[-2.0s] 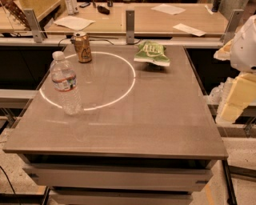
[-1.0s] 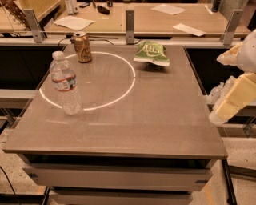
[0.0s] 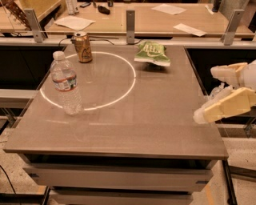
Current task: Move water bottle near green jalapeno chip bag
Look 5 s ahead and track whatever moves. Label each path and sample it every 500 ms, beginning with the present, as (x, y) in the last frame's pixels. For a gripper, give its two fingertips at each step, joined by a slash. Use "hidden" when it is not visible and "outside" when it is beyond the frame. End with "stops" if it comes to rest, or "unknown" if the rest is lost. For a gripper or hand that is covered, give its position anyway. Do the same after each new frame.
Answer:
robot gripper: (197, 118)/(212, 71) (185, 115)/(199, 70) (179, 113)/(196, 70) (166, 112)/(188, 72) (145, 111)/(171, 74) (124, 110)/(154, 76) (108, 111)/(137, 74) (99, 112)/(125, 70) (98, 113)/(124, 71) (79, 115)/(110, 73) (64, 111)/(98, 69)

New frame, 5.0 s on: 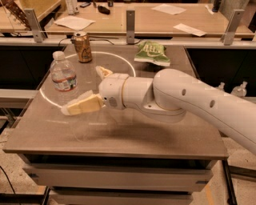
clear plastic water bottle: (66, 84) (59, 85) (52, 86) (51, 87) (61, 84) (71, 82) (87, 78) (107, 79) (126, 79) (136, 79) (143, 77)
robot gripper: (64, 111)/(98, 69) (55, 108)/(82, 74) (46, 105)/(66, 78) (43, 102)/(59, 81) (52, 98)/(68, 80) (61, 95)/(77, 79) (77, 89)/(93, 77) (96, 88)/(113, 77) (116, 87)/(132, 78) (125, 87)/(142, 78) (132, 84)/(150, 76)

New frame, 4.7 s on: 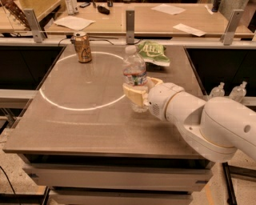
clear plastic water bottle: (136, 79) (147, 76) (160, 71) (172, 63) (178, 56) (181, 50) (178, 49) (176, 50) stops
robot gripper: (125, 87)/(142, 78) (136, 82)/(154, 75) (149, 76)/(167, 71) (161, 69)/(179, 64) (167, 60)/(185, 57) (170, 53)/(188, 52) (168, 53)/(185, 51) (166, 54)/(183, 51) (166, 54)/(184, 52) (167, 54)/(185, 52) (165, 56)/(185, 54)

